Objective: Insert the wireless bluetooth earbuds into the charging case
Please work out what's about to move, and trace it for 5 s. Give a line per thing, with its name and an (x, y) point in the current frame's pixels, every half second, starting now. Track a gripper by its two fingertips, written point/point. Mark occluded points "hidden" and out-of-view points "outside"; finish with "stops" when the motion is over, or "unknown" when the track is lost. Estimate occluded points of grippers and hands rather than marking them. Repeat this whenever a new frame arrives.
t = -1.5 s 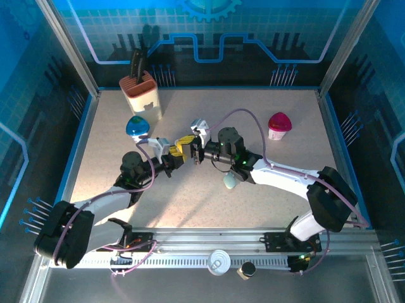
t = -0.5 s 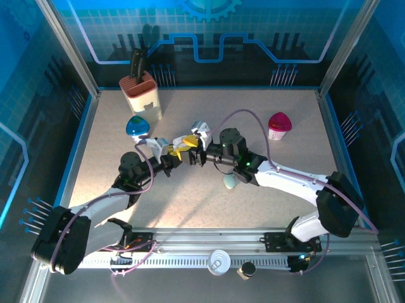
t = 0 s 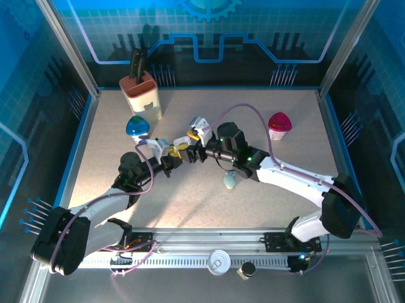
robot's right gripper: (178, 147)/(188, 135) (175, 150)/(186, 136) (177, 149)/(188, 135) (181, 145)/(192, 132) (187, 140)/(198, 127) (184, 151)/(195, 135) (185, 148)/(196, 135) (195, 140)/(206, 129) (196, 145)/(206, 135) (193, 147)/(203, 137) (193, 146)/(202, 135)

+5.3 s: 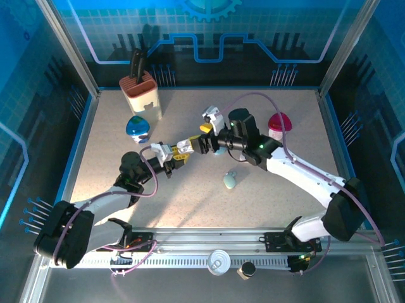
white charging case: (185, 147) (186, 149) (189, 151) (194, 151) (200, 151) (206, 151) (206, 157) (206, 162) stops
robot's left gripper: (187, 150)/(188, 153) (187, 151)/(188, 154) (189, 152)/(191, 155) (198, 163)/(198, 166) (198, 161)/(199, 164) (193, 148)/(199, 168) (190, 151)/(199, 173) stops
robot's right gripper: (190, 140)/(201, 129) (186, 140)/(198, 129) (204, 153)/(214, 141) (200, 160)/(203, 149) (199, 162)/(200, 159) (209, 152)/(210, 151) (207, 161)/(209, 161) (208, 159)/(219, 155) (223, 177)/(234, 172) (223, 179)/(233, 174) (225, 181)/(232, 177)

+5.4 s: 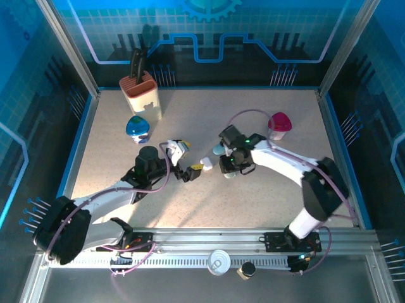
mint green charging case: (229, 172) (228, 155) (225, 152) (222, 150) (219, 152) (216, 155) (216, 151) (216, 148) (216, 141) (216, 137) (215, 137)
robot's left gripper: (191, 146)/(203, 165) (209, 150)/(221, 164) (219, 147)/(229, 157) (226, 150)/(228, 152) (216, 147)/(217, 150) (218, 157)/(217, 160) (218, 158)/(217, 161) (217, 149)/(216, 162) (209, 137)/(217, 157) (212, 134)/(219, 150) (214, 132)/(220, 145)
robot's right gripper: (225, 169)/(232, 167) (228, 151)/(234, 153) (226, 149)/(231, 151) (226, 148)/(231, 151) (227, 151)/(235, 144) (222, 162)/(223, 155) (218, 159)/(219, 156) (219, 150)/(220, 149) (221, 140)/(221, 141) (222, 136)/(221, 138) (219, 136)/(219, 138)

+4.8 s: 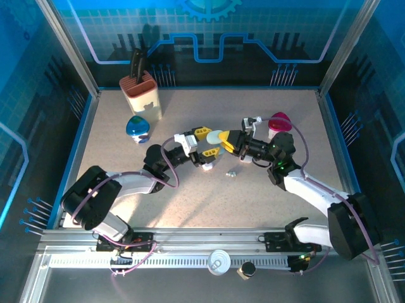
mint green charging case: (215, 137) (215, 137) (215, 140) (216, 149) (216, 156) (215, 158) (212, 159) stops
robot's left gripper: (213, 132)/(220, 147) (215, 133)/(219, 142) (217, 136)/(220, 144) (217, 151)/(218, 159) (217, 157)/(217, 165) (215, 160)/(215, 168) (211, 157)/(212, 164) (211, 158)/(211, 165) (211, 161)/(211, 169) (211, 163)/(211, 170) (212, 159)/(212, 170)
robot's right gripper: (220, 136)/(219, 139) (219, 136)/(218, 138) (221, 133)/(219, 140) (227, 146)/(234, 135) (215, 165)/(225, 146) (225, 149)/(238, 136) (226, 152)/(237, 137) (213, 163)/(221, 148) (217, 155)/(222, 145) (214, 154)/(214, 154) (214, 152)/(214, 152)

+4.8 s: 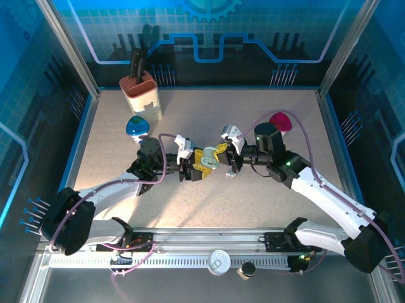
mint green charging case: (211, 158) (210, 157) (209, 155) (207, 150) (201, 144) (201, 145) (201, 145) (201, 145) (201, 145) (201, 145) (204, 148)
mint green earbud one: (233, 174) (233, 174) (233, 174) (233, 174) (233, 174) (233, 174) (232, 174) (230, 173) (229, 171) (230, 169) (232, 164)
robot's left gripper: (212, 159)/(211, 170) (212, 158)/(212, 169) (212, 160)/(212, 167) (208, 153)/(209, 159) (203, 147)/(204, 153) (202, 148)/(204, 154) (202, 148)/(204, 154) (202, 148)/(204, 155) (202, 149)/(204, 155) (202, 149)/(204, 155) (207, 151)/(210, 157)
robot's right gripper: (214, 152)/(214, 152) (214, 152)/(214, 151) (214, 151)/(214, 151) (222, 148)/(231, 135) (235, 158)/(244, 158) (234, 169)/(241, 172) (232, 171)/(237, 174) (232, 172)/(234, 173) (230, 170)/(232, 171) (232, 169)/(234, 170) (235, 162)/(237, 162)

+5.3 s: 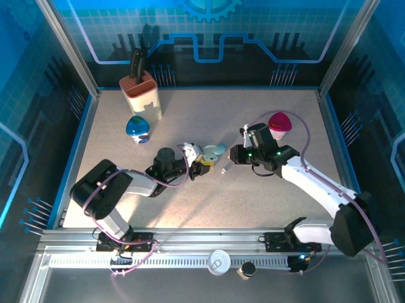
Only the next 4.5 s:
mint green charging case: (210, 153) (212, 152) (213, 152) (212, 152) (209, 151) (206, 149) (204, 148) (204, 148) (204, 148) (204, 152)
mint green earbud one: (230, 157) (218, 155) hidden (213, 157) (211, 155) (208, 153) (206, 152) (206, 152) (206, 152) (207, 156)
mint green earbud two: (223, 171) (223, 171) (223, 171) (223, 171) (223, 171) (223, 171) (223, 171) (223, 172) (221, 171) (220, 162)
robot's left gripper: (210, 156)/(213, 162) (213, 153)/(216, 160) (213, 153)/(216, 160) (213, 153)/(216, 160) (204, 151)/(207, 157) (204, 149)/(208, 156) (204, 150)/(208, 156) (204, 150)/(207, 156) (204, 150)/(207, 156) (204, 154)/(207, 160)
robot's right gripper: (232, 154)/(234, 154) (216, 153)/(218, 152) (212, 153)/(214, 153) (214, 151)/(223, 150) (233, 156)/(241, 158) (224, 167)/(230, 169) (223, 167)/(228, 168) (223, 168)/(226, 169) (222, 167)/(224, 168) (223, 159)/(225, 158)

